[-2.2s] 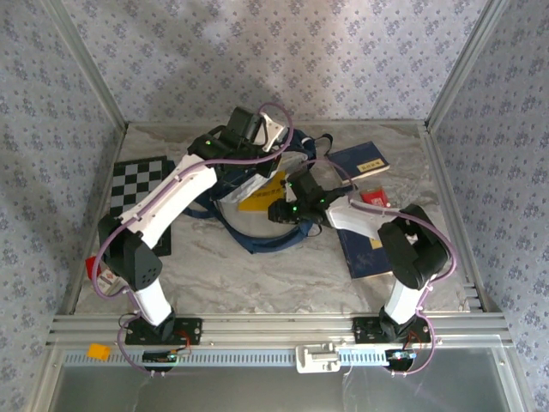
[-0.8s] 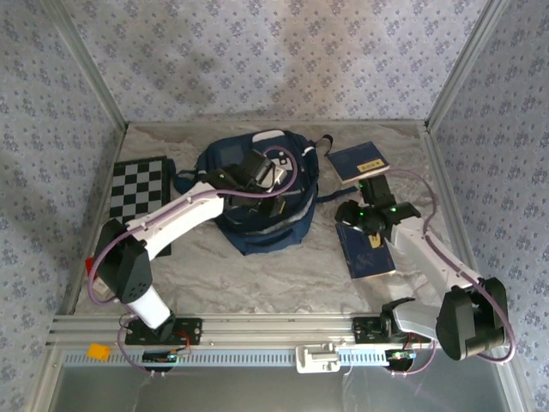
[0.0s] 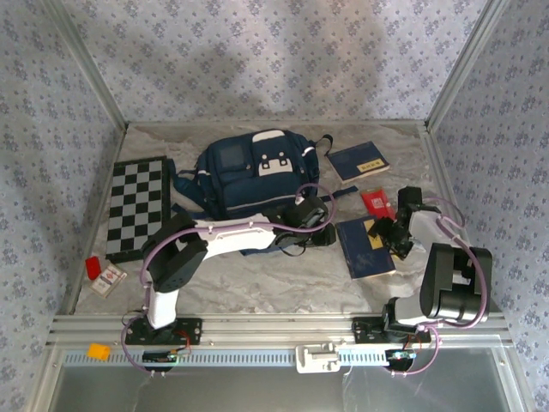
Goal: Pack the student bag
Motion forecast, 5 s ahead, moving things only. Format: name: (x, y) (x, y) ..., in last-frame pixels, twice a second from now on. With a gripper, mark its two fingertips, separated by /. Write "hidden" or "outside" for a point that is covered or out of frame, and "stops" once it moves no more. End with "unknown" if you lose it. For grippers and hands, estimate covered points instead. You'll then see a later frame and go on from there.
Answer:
blue book with yellow label: (365, 247) (357, 247) (349, 247) (342, 246) (342, 246) (343, 242) (344, 227) (323, 206) (317, 201) (314, 204) (315, 199)
robot's left gripper: (319, 238)/(331, 236) (316, 240)/(328, 237) (318, 246)/(329, 244) (318, 247)/(329, 245) (318, 247)/(329, 245) (318, 246)/(330, 244) (297, 226)/(314, 219) (290, 211)/(304, 199) (298, 206)/(307, 194) (291, 209)/(296, 202) (291, 208)/(292, 207)
robot's right gripper: (373, 237)/(392, 251) (356, 247)/(368, 257) (354, 253)/(364, 261) (349, 249)/(361, 257) (349, 249)/(356, 254) (353, 247)/(353, 247) (350, 224)/(350, 224) (334, 203)/(334, 203) (327, 198)/(327, 198) (325, 208)/(325, 208) (324, 214)/(325, 214)

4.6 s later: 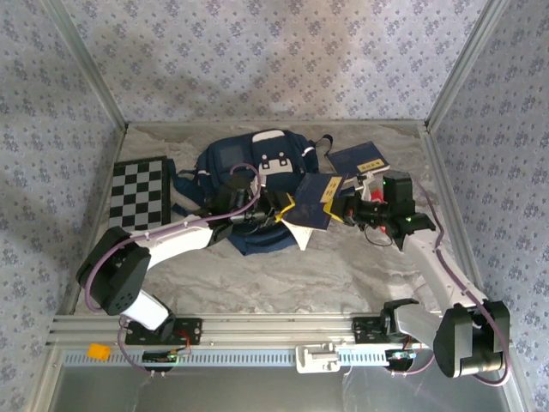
blue book with yellow label: (313, 204) (315, 197) (319, 186) (321, 172) (310, 170) (311, 179) (329, 197) (341, 207) (342, 209) (318, 212) (286, 204)
robot's left gripper: (291, 209)/(294, 203) (292, 206)/(292, 205) (298, 179)/(299, 178) (299, 171)/(299, 170) (286, 176)/(286, 175) (278, 190)/(285, 186) (253, 213)/(275, 224) (261, 200)/(279, 217) (271, 203)/(271, 203) (269, 171)/(269, 172) (269, 170)/(269, 170)
robot's right gripper: (325, 208)/(325, 209) (323, 213)/(327, 218) (321, 197)/(329, 217) (323, 175)/(322, 195) (324, 178)/(324, 186) (325, 191)/(325, 191) (346, 210)/(346, 211) (351, 215)/(352, 216) (353, 216)/(354, 217) (335, 225)/(336, 225) (290, 208)/(290, 208)

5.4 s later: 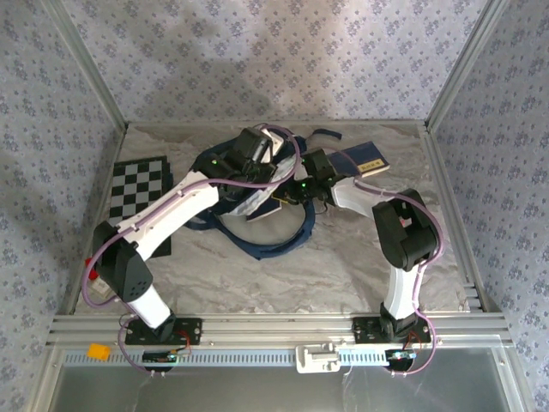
blue book with yellow label: (358, 162) (358, 162) (358, 162) (358, 162) (358, 162) (358, 162) (358, 162) (358, 163) (361, 173) (364, 186) (364, 194)
flat red packet: (381, 210) hidden (381, 210) (381, 210) (381, 210) hidden (381, 210) (381, 210) (384, 215) (389, 222) (395, 230)
robot's left gripper: (264, 165)/(265, 165) (265, 170)/(265, 170) (264, 170)/(264, 171) (264, 170)/(264, 170) (263, 173)/(263, 173) (263, 187)/(263, 187) (268, 204)/(280, 210) (275, 201)/(291, 204) (277, 207)/(292, 209) (276, 207)/(293, 207) (296, 204)/(312, 204)
robot's right gripper: (273, 195)/(275, 196) (284, 203)/(296, 207) (272, 227)/(276, 228) (271, 214)/(273, 214) (274, 211)/(279, 211) (307, 204)/(315, 207) (338, 187)/(351, 195) (339, 168)/(354, 174) (340, 173)/(355, 177) (355, 209)/(369, 212) (350, 196)/(366, 201)

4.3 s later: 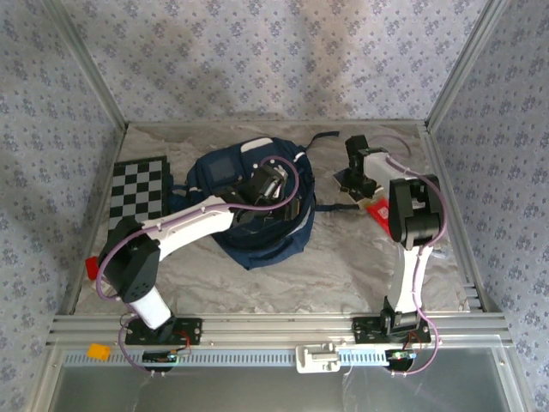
blue book with yellow label: (365, 183) (364, 191) (364, 199) (364, 206) (365, 211) (366, 216) (366, 218) (364, 216) (364, 215) (366, 215) (340, 189)
flat red packet: (387, 219) (393, 227) (399, 235) (404, 242) (408, 246) (412, 251) stops
robot's left gripper: (277, 206)/(294, 207) (285, 205)/(302, 205) (300, 205)/(317, 205) (318, 206)/(334, 204) (335, 213)/(347, 212) (338, 224)/(348, 223) (337, 227)/(345, 226) (337, 227)/(345, 226) (337, 227)/(344, 226) (333, 223)/(346, 221) (284, 191)/(302, 184)
robot's right gripper: (350, 191)/(364, 195) (355, 211)/(371, 215) (348, 196)/(364, 201) (357, 225)/(374, 231) (364, 221)/(379, 230) (371, 233)/(384, 242) (366, 231)/(379, 241) (369, 218)/(379, 226) (375, 224)/(377, 226) (376, 220)/(376, 220) (364, 181)/(364, 181)

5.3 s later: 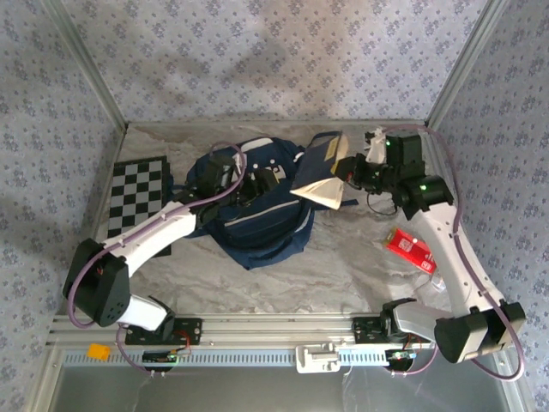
blue book with yellow label: (320, 170) (302, 182) (292, 193) (292, 203) (291, 202) (293, 203) (296, 200) (304, 194) (309, 190) stops
robot's left gripper: (260, 192)/(276, 181) (269, 179)/(278, 164) (260, 201)/(264, 178) (260, 212)/(264, 189) (272, 220)/(275, 196) (273, 214)/(275, 204) (276, 203)/(277, 202) (283, 190)/(283, 190) (290, 186)/(290, 185) (292, 183)/(292, 182) (283, 192)/(283, 192)
robot's right gripper: (335, 169)/(335, 169) (309, 162)/(309, 162) (294, 178)/(294, 178) (297, 194)/(297, 194) (296, 195)/(296, 195) (307, 203)/(308, 203) (316, 208)/(325, 217) (316, 203)/(328, 222) (312, 192)/(317, 216) (317, 183)/(317, 204) (321, 190)/(321, 193)

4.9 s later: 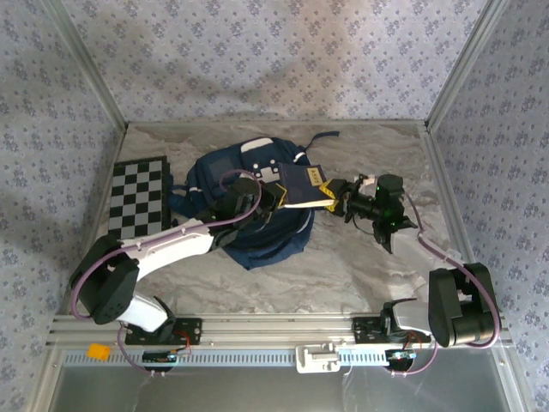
blue book with yellow label: (307, 185) (323, 193) (338, 201) (343, 208) (328, 213) (286, 209) (265, 197) (260, 193) hidden hidden hidden
robot's left gripper: (284, 192)/(284, 191) (275, 203)/(284, 196) (290, 219)/(304, 226) (292, 227)/(292, 228) (286, 179)/(286, 179) (286, 165)/(286, 165) (286, 164)/(286, 164) (288, 166)/(288, 166) (288, 185)/(289, 185) (242, 207)/(258, 204) (191, 215)/(202, 205)
robot's right gripper: (321, 187)/(321, 195) (338, 194)/(339, 195) (361, 205)/(362, 206) (360, 209)/(361, 210) (342, 216)/(343, 217) (294, 212)/(295, 213) (277, 189)/(284, 194) (283, 205)/(287, 207) (312, 207)/(322, 210) (319, 228)/(333, 230) (289, 242)/(303, 243)

